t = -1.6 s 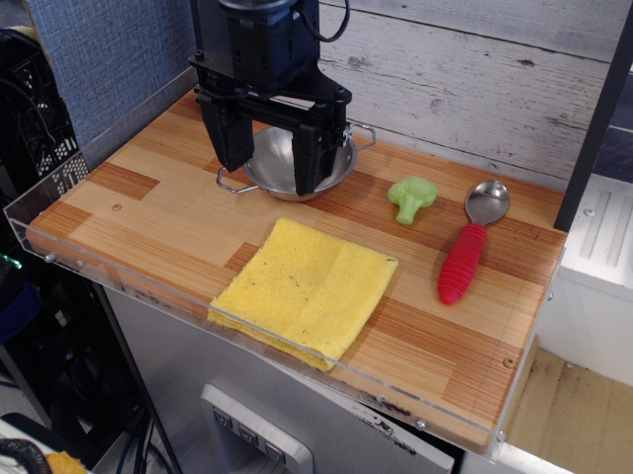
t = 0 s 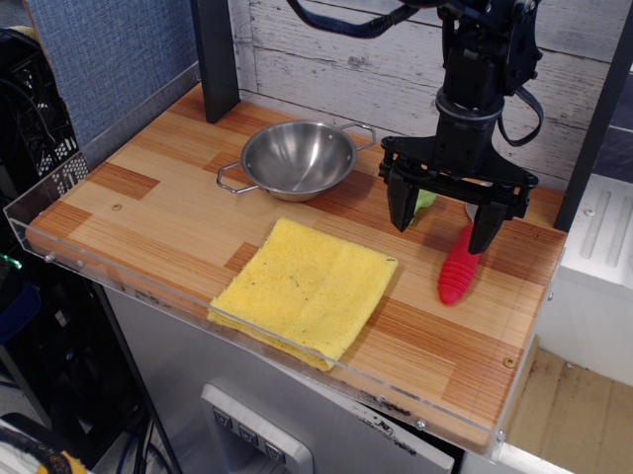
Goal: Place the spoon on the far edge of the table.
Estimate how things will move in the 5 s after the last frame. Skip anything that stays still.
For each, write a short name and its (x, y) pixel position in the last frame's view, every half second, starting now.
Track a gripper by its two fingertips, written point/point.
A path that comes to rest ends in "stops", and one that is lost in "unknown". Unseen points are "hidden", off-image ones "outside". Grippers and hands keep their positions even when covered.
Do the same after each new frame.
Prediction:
red-handled metal spoon: (472, 241) (472, 241) (472, 241) (470, 239) (381, 210) (270, 174) (160, 138) (64, 125) (77, 141) (110, 159) (126, 170)
black robot gripper: (401, 229)/(476, 253) (417, 245)/(492, 265) (425, 254)/(494, 273) (440, 255)/(484, 267) (358, 223)/(392, 235) (250, 185)/(282, 197) (142, 147)/(171, 159) (42, 131)/(70, 143) (58, 146)/(85, 158) (90, 165)/(118, 177) (103, 179)/(131, 191)

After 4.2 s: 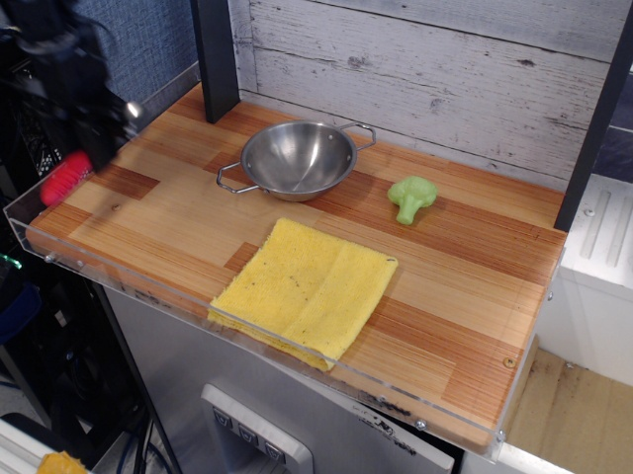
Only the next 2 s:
red-handled metal spoon: (92, 154) (122, 161) (123, 178) (129, 183) (133, 187)
black robot gripper: (75, 158)/(102, 171) (101, 170)/(129, 182) (100, 186)/(128, 198) (99, 184)/(140, 201) (99, 184)/(147, 202)

